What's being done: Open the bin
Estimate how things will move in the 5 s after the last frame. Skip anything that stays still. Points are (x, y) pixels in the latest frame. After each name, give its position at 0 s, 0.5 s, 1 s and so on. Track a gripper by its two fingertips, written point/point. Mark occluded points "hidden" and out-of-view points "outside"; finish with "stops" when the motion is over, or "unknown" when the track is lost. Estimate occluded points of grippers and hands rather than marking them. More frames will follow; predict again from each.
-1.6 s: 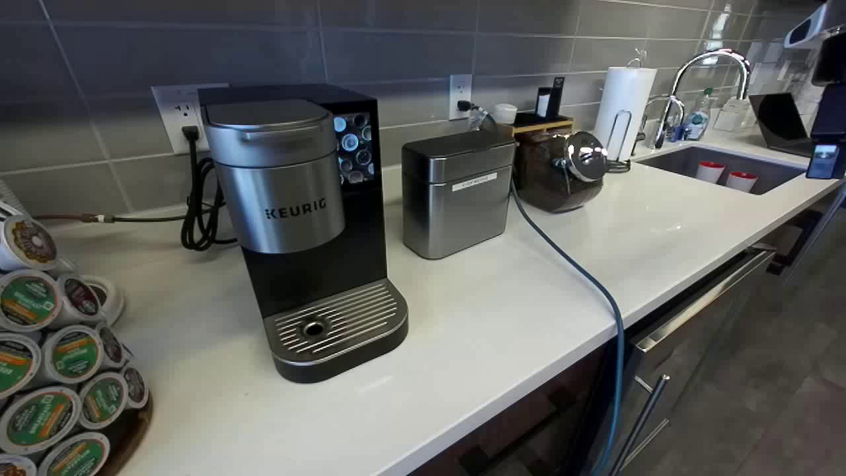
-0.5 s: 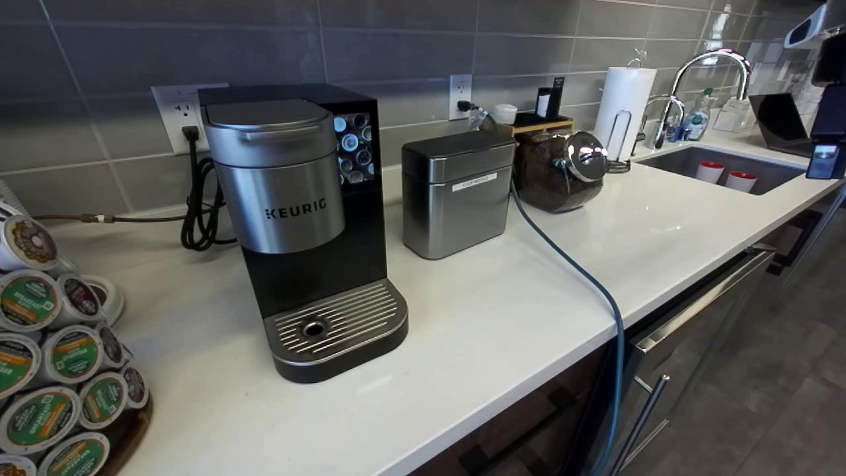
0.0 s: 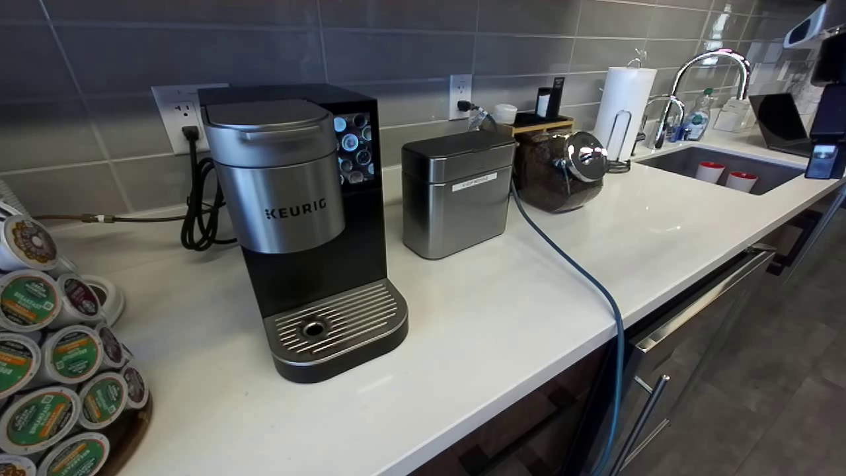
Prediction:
gripper: (827, 178)/(817, 180) (694, 154)/(670, 156) (622, 139)/(586, 140) (620, 138)/(584, 139) (580, 182)/(533, 171) (546, 181)/(499, 157) (548, 162)/(503, 133) (532, 141)/(499, 101) (525, 142)/(502, 96) (533, 159)/(508, 114) (521, 169)/(499, 123)

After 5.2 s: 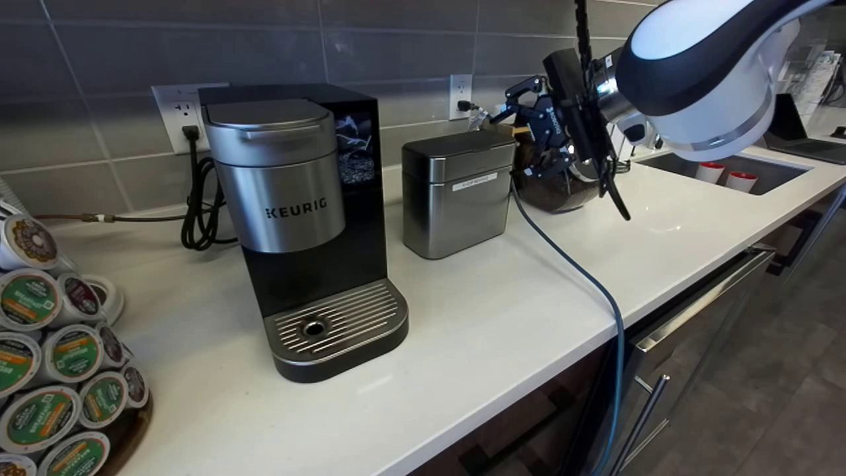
grey metal bin lid: (459, 143) (459, 143) (459, 143) (459, 143) (459, 143) (459, 143) (459, 143) (458, 140) (451, 127) (446, 119) (442, 113)
gripper: (512, 171)/(493, 125) (495, 168)/(481, 123) (483, 148)/(473, 101) (482, 131)/(472, 84) (497, 156)/(482, 113) (485, 162)/(469, 119) (482, 166)/(468, 123) (477, 143)/(465, 99) (467, 119)/(459, 72) (445, 112)/(437, 64) (439, 97)/(432, 49)

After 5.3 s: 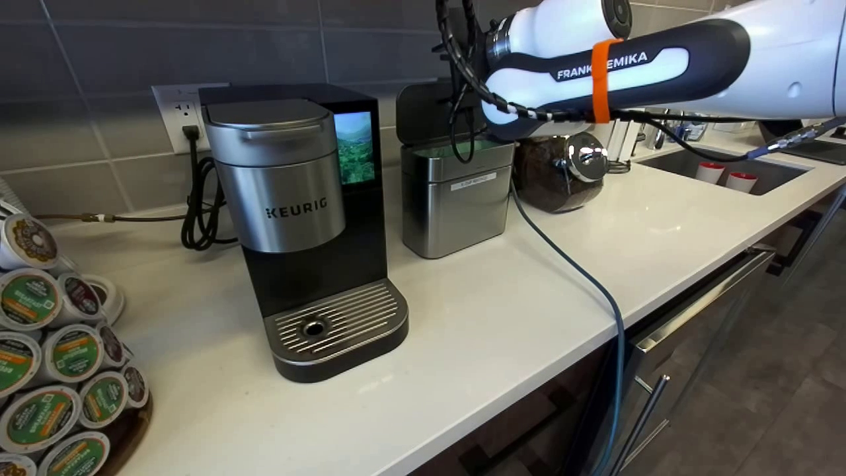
gripper: (442, 99)/(435, 52) (441, 88)/(433, 40) (460, 118)/(449, 75) (437, 115)/(426, 69) (428, 102)/(418, 54) (428, 112)/(418, 66) (426, 116)/(415, 71) (437, 101)/(424, 56) (454, 86)/(432, 45) (498, 113)/(467, 81) (509, 115)/(477, 84)

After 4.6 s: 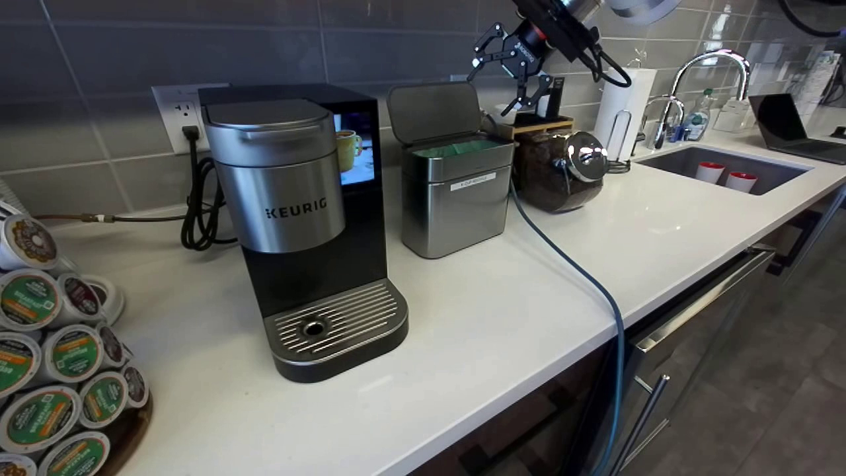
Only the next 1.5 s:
gripper: (504, 114)/(472, 83) (510, 117)/(478, 85) (534, 124)/(505, 93) (602, 96)/(571, 60)

